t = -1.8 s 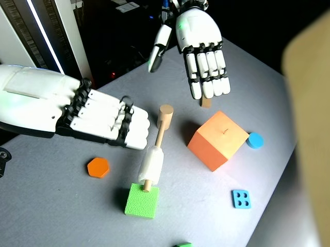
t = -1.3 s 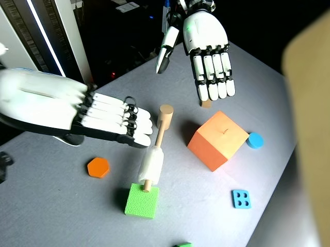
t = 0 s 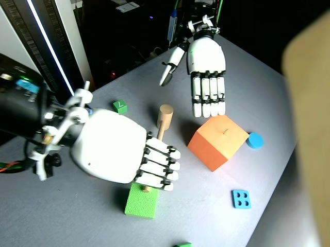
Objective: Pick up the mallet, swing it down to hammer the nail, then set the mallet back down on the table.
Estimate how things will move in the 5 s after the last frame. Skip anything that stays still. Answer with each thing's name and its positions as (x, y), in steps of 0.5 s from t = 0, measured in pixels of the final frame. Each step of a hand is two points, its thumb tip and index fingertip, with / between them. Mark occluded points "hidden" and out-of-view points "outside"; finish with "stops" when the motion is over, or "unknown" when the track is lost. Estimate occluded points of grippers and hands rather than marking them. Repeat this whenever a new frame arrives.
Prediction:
wooden mallet with white grip: (155, 150) (155, 150) (155, 150) (155, 150) (156, 150) (155, 150) (151, 148) (137, 149) (135, 151) (162, 148) (171, 143)
left robot hand: (129, 152)/(179, 155) (136, 153)/(184, 155) (144, 155)/(189, 156) (146, 156)/(186, 156) (147, 156)/(182, 156) (148, 156)/(177, 157) (147, 154)/(154, 152) (137, 152)/(138, 150) (137, 151)/(137, 148) (165, 149)/(163, 145) (176, 146)/(170, 142)
right robot hand: (161, 85)/(197, 117) (166, 88)/(202, 118) (170, 91)/(207, 119) (171, 92)/(209, 120) (172, 93)/(210, 120) stops

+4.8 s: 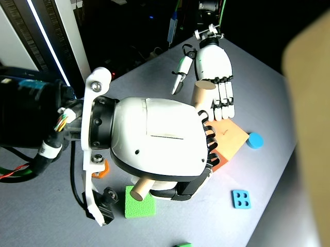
wooden mallet with white grip: (173, 145) (169, 140) (196, 139) (213, 144) (196, 155) (145, 146) (132, 142) (145, 140) (155, 134) stops
left robot hand: (177, 148)/(173, 143) (173, 144)/(167, 140) (196, 143)/(193, 137) (214, 146)/(210, 142) (196, 156)/(194, 152) (150, 149)/(145, 145) (137, 146)/(132, 142) (149, 142)/(144, 140) (157, 137)/(153, 134) (158, 136)/(157, 136) (154, 137)/(168, 138)
right robot hand: (173, 94)/(210, 121) (172, 95)/(210, 121) (173, 95)/(210, 121) (173, 95)/(210, 121) (173, 95)/(210, 122) (173, 95)/(210, 122) (175, 94)/(213, 122) (175, 90)/(214, 120) (174, 86)/(212, 117) stops

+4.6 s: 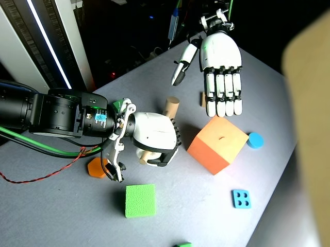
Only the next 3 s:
wooden mallet with white grip: (158, 133) (155, 135) (153, 137) stops
left robot hand: (158, 136)/(158, 136) (153, 137)/(170, 138) (148, 138)/(182, 140) (134, 143)/(179, 138) (96, 146)/(126, 142) (77, 157)/(89, 154) (70, 160)/(67, 157)
right robot hand: (173, 85)/(211, 116) (172, 85)/(211, 116) (172, 85)/(210, 116) (173, 85)/(211, 116) (173, 86)/(200, 104) (175, 87)/(194, 93) (178, 91)/(189, 92)

